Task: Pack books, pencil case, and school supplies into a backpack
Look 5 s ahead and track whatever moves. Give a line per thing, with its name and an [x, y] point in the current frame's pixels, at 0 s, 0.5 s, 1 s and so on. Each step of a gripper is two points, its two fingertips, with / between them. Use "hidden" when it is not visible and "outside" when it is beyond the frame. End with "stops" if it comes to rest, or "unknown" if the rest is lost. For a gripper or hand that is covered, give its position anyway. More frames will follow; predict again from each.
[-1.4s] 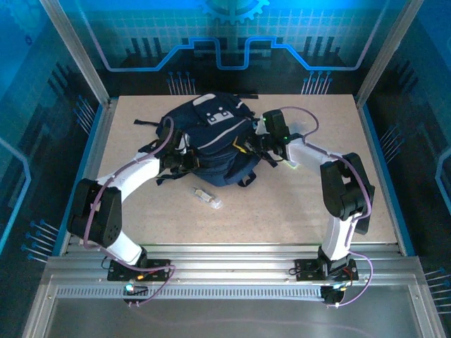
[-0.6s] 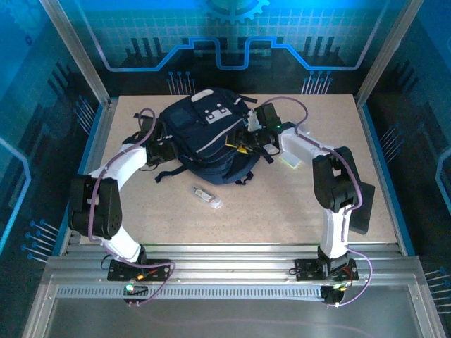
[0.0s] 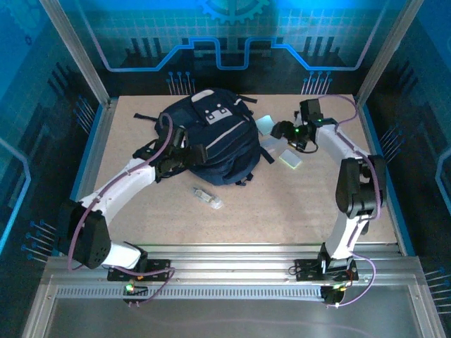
clear plastic pouch: [284, 137] [284, 136] [284, 136] [285, 135] [293, 135] [296, 133] [297, 142] [293, 141] [275, 139] [237, 135] hidden
multicolored sticky note pad: [290, 159] [290, 159] [290, 159] [290, 159] [300, 161] stops
left gripper: [205, 150]/[206, 161] [206, 151]/[207, 161] [208, 151]/[208, 162] [209, 152]/[209, 163] [220, 149]/[219, 161] [235, 149]/[232, 161] [242, 150]/[237, 159] [235, 145]/[232, 150] [230, 135]/[228, 137] [226, 117]/[225, 120] [222, 114]/[221, 117]
right gripper: [273, 130]/[274, 139] [274, 131]/[275, 140] [275, 132]/[276, 142] [276, 134]/[277, 144] [289, 138]/[291, 143] [297, 134]/[297, 140] [296, 146]/[297, 151] [293, 146]/[294, 150] [277, 143]/[277, 148] [239, 140]/[239, 145] [235, 138]/[235, 146]

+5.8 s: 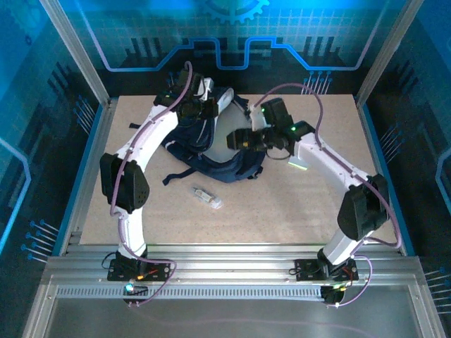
navy blue backpack: [210, 136] [203, 135] [183, 139] [180, 139] [206, 149] [211, 151] stops
black pencil case: hidden [360, 208] [360, 208] [360, 208] [360, 208] [360, 208] [359, 207] [350, 199] [348, 197] [335, 175] [284, 152]
left gripper: [216, 110]/[216, 113] [203, 111]/[203, 114] [177, 119]/[177, 122] [181, 122]/[181, 125] [214, 131]/[214, 134] [224, 134]/[224, 137] [225, 134]/[225, 137] [225, 134]/[225, 137] [225, 134]/[225, 137] [222, 130]/[222, 133] [223, 126]/[223, 129]
right gripper: [228, 136]/[229, 148] [209, 197]/[216, 207] [203, 197]/[211, 207] [247, 159]/[249, 173] [316, 158]/[314, 170] [341, 184]/[347, 190] [343, 190]/[349, 196] [337, 183]/[353, 198] [334, 187]/[357, 206] [325, 169]/[342, 182] [276, 146]/[291, 160]

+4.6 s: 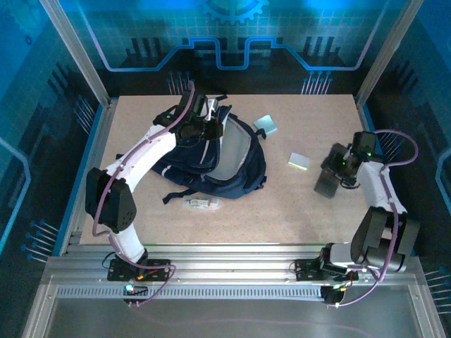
navy blue backpack: [210, 150] [210, 149] [211, 147] [210, 146] [210, 146] [210, 146] [209, 146] [209, 146] [211, 143] stops
black pencil case: [332, 170] [271, 148] [230, 132] hidden hidden hidden hidden hidden hidden hidden hidden
left gripper: [222, 130]/[222, 132] [223, 126]/[223, 128] [223, 120]/[223, 123] [223, 119]/[223, 122] [221, 124]/[222, 127] [215, 137]/[218, 143] [206, 149]/[210, 157] [193, 161]/[196, 169] [198, 161]/[199, 163] [200, 158]/[201, 160] [201, 157]/[202, 160]
right gripper: [323, 165]/[339, 177] [264, 141]/[280, 156] [227, 128]/[235, 142] [222, 129]/[230, 142] [225, 136]/[231, 147] [238, 151]/[242, 162] [245, 161]/[246, 172] [240, 164]/[241, 175] [222, 175]/[225, 186] [209, 166]/[211, 174] [204, 161]/[204, 166]

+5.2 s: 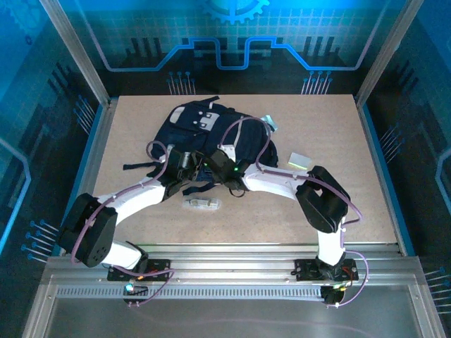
navy blue backpack: [214, 141] [202, 139] [205, 136] [212, 137] [212, 136] [211, 135] [209, 134] [207, 133] [201, 132] [198, 134] [199, 137]
left gripper: [201, 157]/[202, 160] [189, 151]/[190, 154] [187, 139]/[188, 142] [188, 120]/[175, 145] [193, 140]/[184, 163] [192, 148]/[187, 164] [187, 147]/[185, 155] [181, 141]/[179, 149] [179, 130]/[166, 157] [191, 144]/[180, 170] [191, 144]/[179, 170]
right gripper: [204, 161]/[204, 164] [246, 156]/[247, 160] [238, 154]/[240, 157] [210, 158]/[211, 162] [205, 160]/[207, 163] [215, 157]/[216, 161] [233, 152]/[234, 155] [237, 149]/[239, 153] [212, 156]/[214, 159] [207, 157]/[209, 161] [217, 149]/[220, 155]

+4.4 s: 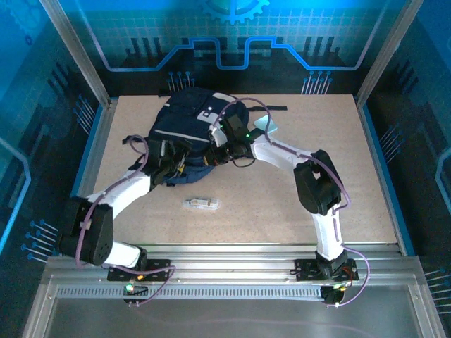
left gripper: [191, 144]/[180, 170] [191, 144]/[179, 170] [191, 144]/[178, 169] [190, 145]/[175, 170] [184, 159]/[177, 177] [187, 170]/[186, 178] [191, 172]/[191, 176] [190, 162]/[191, 170] [206, 156]/[207, 166] [206, 151]/[208, 159] [204, 147]/[206, 153]
right gripper: [205, 159]/[206, 163] [215, 151]/[218, 156] [226, 142]/[229, 150] [229, 135]/[232, 146] [208, 140]/[211, 151] [200, 143]/[207, 154] [191, 155]/[194, 164] [211, 143]/[212, 153] [217, 130]/[218, 139] [219, 131]/[219, 137] [220, 134]/[220, 138]

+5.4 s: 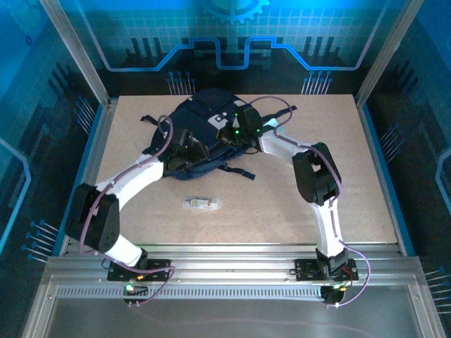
left gripper: [206, 149]/[207, 155] [208, 147]/[209, 152] [210, 145]/[211, 149] [211, 144]/[212, 147] [197, 152]/[198, 155] [189, 160]/[189, 164] [207, 155]/[206, 165] [220, 152]/[218, 165] [214, 155]/[213, 167] [202, 155]/[201, 166] [190, 151]/[190, 161]
right gripper: [218, 134]/[218, 137] [216, 135]/[216, 138] [214, 136]/[215, 139] [214, 137]/[214, 140] [211, 136]/[212, 140] [211, 135]/[212, 138] [220, 124]/[221, 131] [227, 126]/[225, 135] [227, 135]/[224, 144] [229, 133]/[225, 142] [232, 123]/[229, 132]

